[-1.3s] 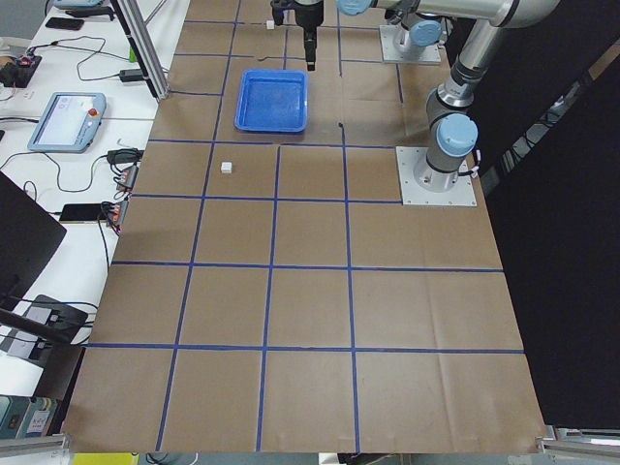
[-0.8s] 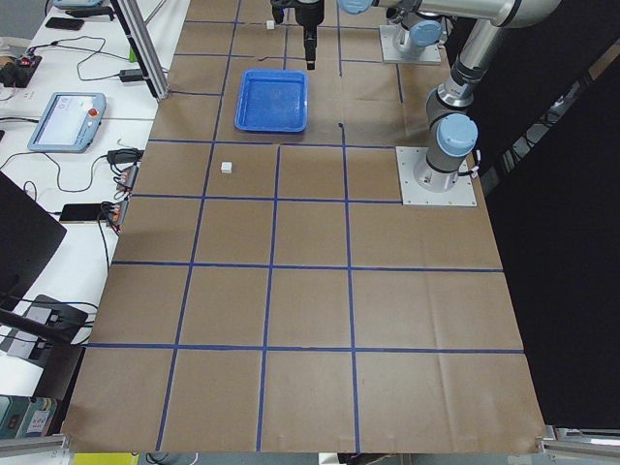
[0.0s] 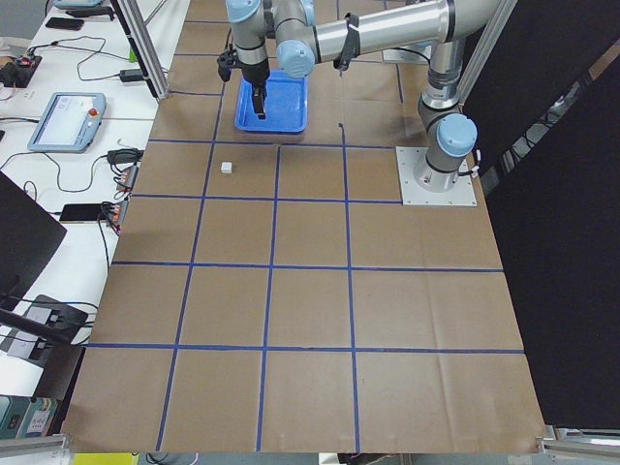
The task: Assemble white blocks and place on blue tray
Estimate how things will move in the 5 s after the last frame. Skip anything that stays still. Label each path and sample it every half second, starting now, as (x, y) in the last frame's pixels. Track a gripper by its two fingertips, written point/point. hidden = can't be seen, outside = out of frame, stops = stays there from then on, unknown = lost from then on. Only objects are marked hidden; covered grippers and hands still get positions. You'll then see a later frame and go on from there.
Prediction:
white block: (227, 168) (227, 168) (227, 168) (227, 168) (227, 168) (238, 145) (251, 121) (265, 108) (280, 101) stops
robot's left gripper: (264, 118)/(265, 97) (240, 151)/(242, 130) (227, 172)/(230, 153) (226, 175)/(229, 157) (227, 174)/(229, 160) (227, 169)/(228, 162) (245, 131)/(246, 124) (274, 105)/(274, 98) (281, 105)/(282, 98) stops
robot's right gripper: outside outside outside outside outside (280, 6)/(261, 5) (279, 20)/(261, 20) (280, 23)/(262, 24) (281, 26)/(263, 26) (275, 27)/(268, 27) (272, 20)/(265, 20)

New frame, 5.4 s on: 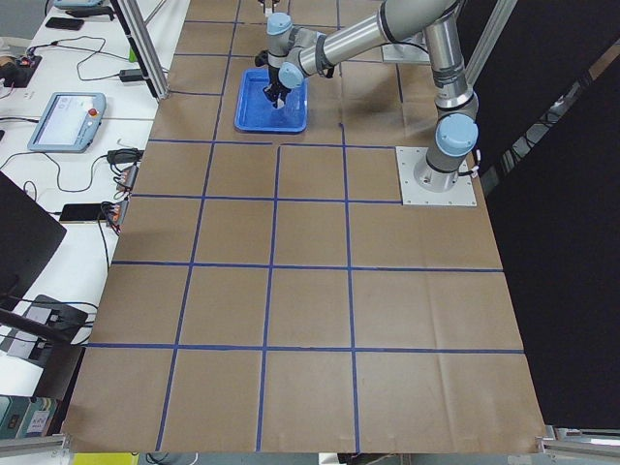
white block: (268, 13) hidden hidden hidden hidden (283, 68) (284, 77) (283, 88) (280, 95) stops
robot's left gripper: (276, 108)/(282, 104) (275, 107)/(284, 106) (276, 108)/(286, 107) (271, 102)/(291, 101) (275, 88)/(297, 85) (287, 81)/(310, 74) (301, 76)/(320, 63) (300, 72)/(304, 54) (298, 64)/(297, 44) stops
robot's right gripper: (274, 16)/(266, 16) (281, 22)/(273, 22) (284, 35)/(277, 34) (286, 42)/(278, 40) (288, 48)/(280, 47) (289, 63)/(280, 62) (288, 82)/(280, 81) (287, 93)/(279, 92) (285, 99)/(277, 98) (285, 103)/(277, 102) (286, 104)/(278, 103)

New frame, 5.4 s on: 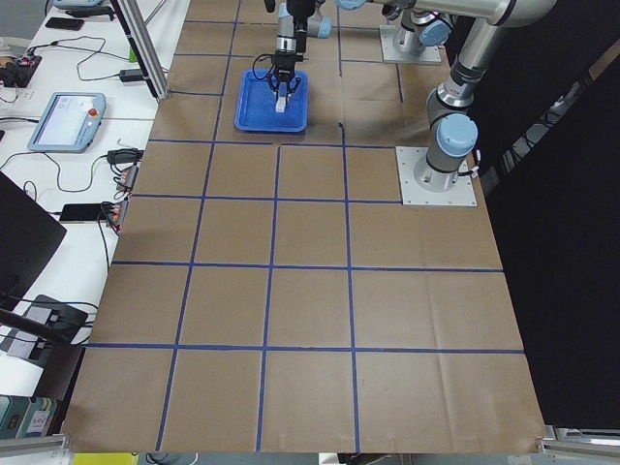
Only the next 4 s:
robot's right gripper: (286, 104)/(278, 103) (286, 105)/(278, 103) (286, 105)/(278, 103) (287, 105)/(277, 103) (286, 104)/(275, 102) (280, 85)/(259, 79) (280, 51)/(263, 42) (288, 28)/(277, 17) outside

